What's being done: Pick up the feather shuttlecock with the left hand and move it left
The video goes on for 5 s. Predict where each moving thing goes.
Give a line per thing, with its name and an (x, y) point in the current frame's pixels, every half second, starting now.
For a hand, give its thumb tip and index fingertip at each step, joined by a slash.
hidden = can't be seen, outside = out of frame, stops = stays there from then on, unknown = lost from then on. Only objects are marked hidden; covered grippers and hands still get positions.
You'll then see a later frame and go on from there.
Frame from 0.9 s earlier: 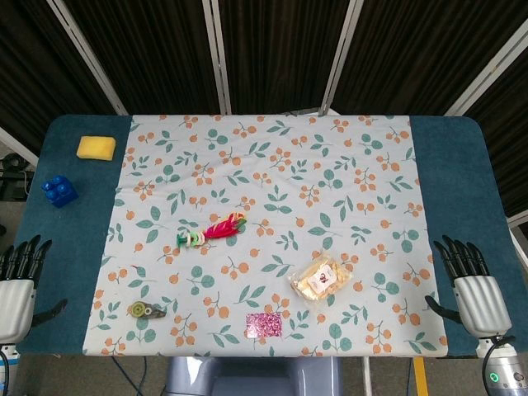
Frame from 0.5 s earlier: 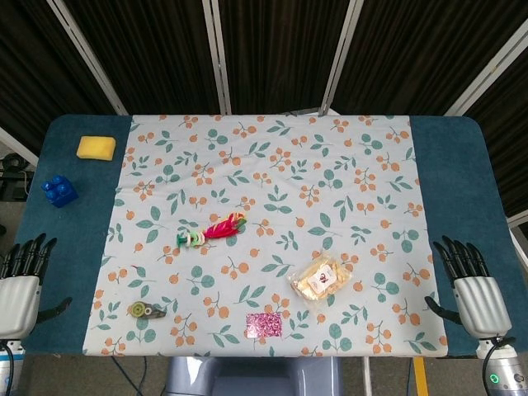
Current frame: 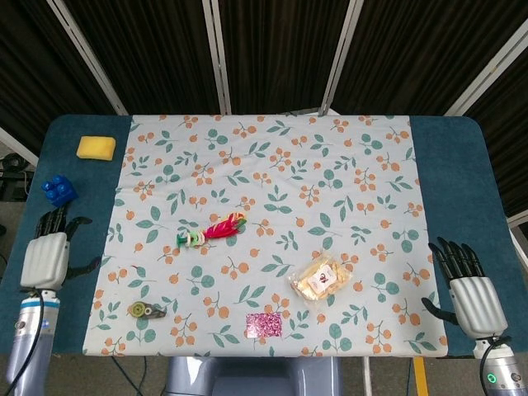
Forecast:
feather shuttlecock: (214, 230) (214, 230) (214, 230) (214, 230) (214, 230) (214, 230) (214, 230) (214, 230) (219, 226) (225, 228) (206, 237)
left robot hand: (100, 258)/(91, 221) (170, 230)/(164, 209) (208, 221)/(207, 210) (221, 226)/(223, 217) (226, 229)/(227, 219) (225, 229)/(227, 220) (228, 229)/(229, 222) (229, 229)/(229, 223) (236, 224)/(236, 217) (232, 225)/(233, 217) (203, 229)/(204, 220)

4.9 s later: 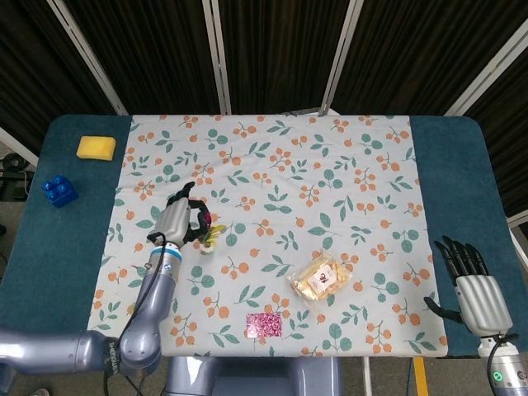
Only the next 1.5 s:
feather shuttlecock: (209, 233) (194, 249) (188, 256) (186, 254)
left robot hand: (206, 226)/(207, 217) (191, 239)/(194, 233) (185, 246)/(189, 241) (187, 241)/(184, 211)

